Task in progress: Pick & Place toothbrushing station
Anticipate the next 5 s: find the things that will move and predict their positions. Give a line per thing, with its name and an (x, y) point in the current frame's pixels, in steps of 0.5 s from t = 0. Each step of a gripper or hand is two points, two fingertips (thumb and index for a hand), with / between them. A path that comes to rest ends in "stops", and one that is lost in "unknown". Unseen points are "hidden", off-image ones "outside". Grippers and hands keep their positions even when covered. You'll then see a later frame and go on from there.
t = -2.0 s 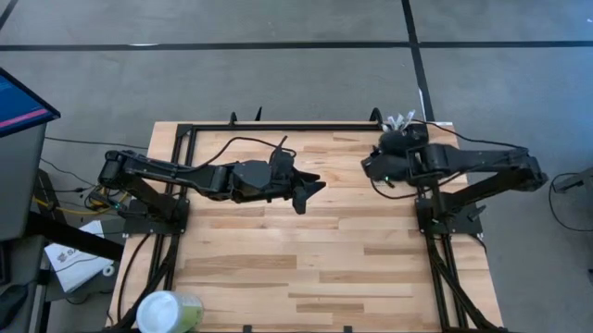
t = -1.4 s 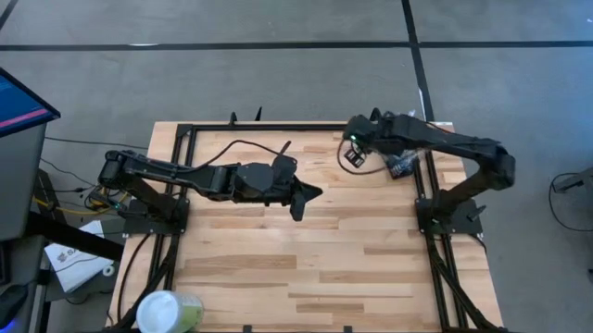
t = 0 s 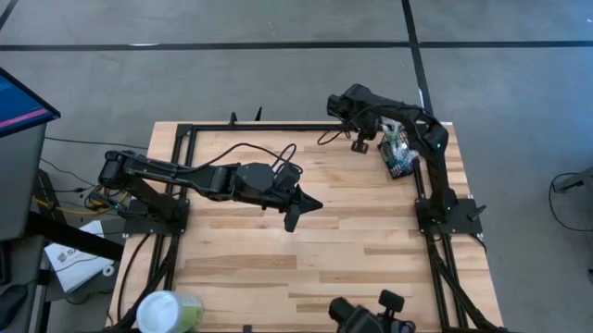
human hand: outside outside outside outside outside (0, 324)/(3, 309) (0, 313)/(6, 301) (0, 331)/(9, 325) (0, 331)/(8, 323) (2, 323)/(14, 316) (4, 314)/(20, 309)
robot's right gripper: (373, 138)/(373, 138) (378, 140)/(378, 140) (385, 139)/(385, 139) (381, 138)/(381, 138) (379, 143)/(379, 143) (384, 138)/(384, 138) (383, 140)/(383, 140) (389, 138)/(389, 138) (386, 137)/(386, 137) (370, 118)/(370, 118) (366, 89)/(366, 89)

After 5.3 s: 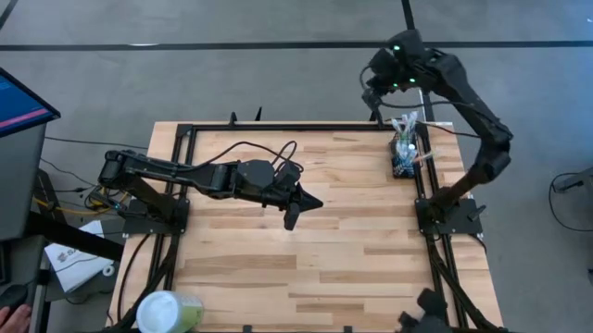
human hand: (6, 309)/(23, 305) (6, 309)/(24, 305) (7, 309)/(24, 305) (7, 309)/(24, 305) (6, 308)/(24, 305) (7, 308)/(23, 304) (9, 307)/(25, 304) (11, 305)/(27, 303) (12, 302)/(27, 301) (7, 299)/(23, 297) (2, 297)/(19, 293)
robot's left gripper: (323, 205)/(323, 205) (323, 205)/(323, 205) (323, 205)/(323, 205) (323, 205)/(323, 205) (323, 205)/(323, 205) (323, 205)/(323, 205) (323, 205)/(323, 205) (323, 205)/(323, 205) (323, 200)/(323, 200) (324, 189)/(324, 189) (290, 179)/(290, 179)
robot's right gripper: (368, 83)/(368, 83) (372, 92)/(372, 92) (372, 146)/(372, 146) (374, 167)/(374, 167) (381, 188)/(381, 188) (378, 197)/(378, 197) (377, 200)/(377, 200) (373, 196)/(373, 196) stops

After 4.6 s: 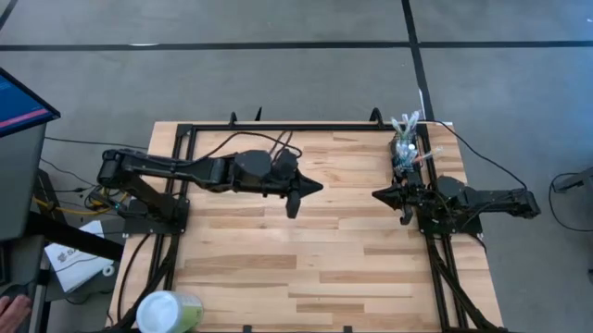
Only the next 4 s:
robot's left gripper: (323, 188)/(323, 188) (280, 177)/(280, 177) (248, 177)/(248, 177) (240, 181)/(240, 181) (237, 184)/(237, 184) (233, 190)/(233, 190) stops

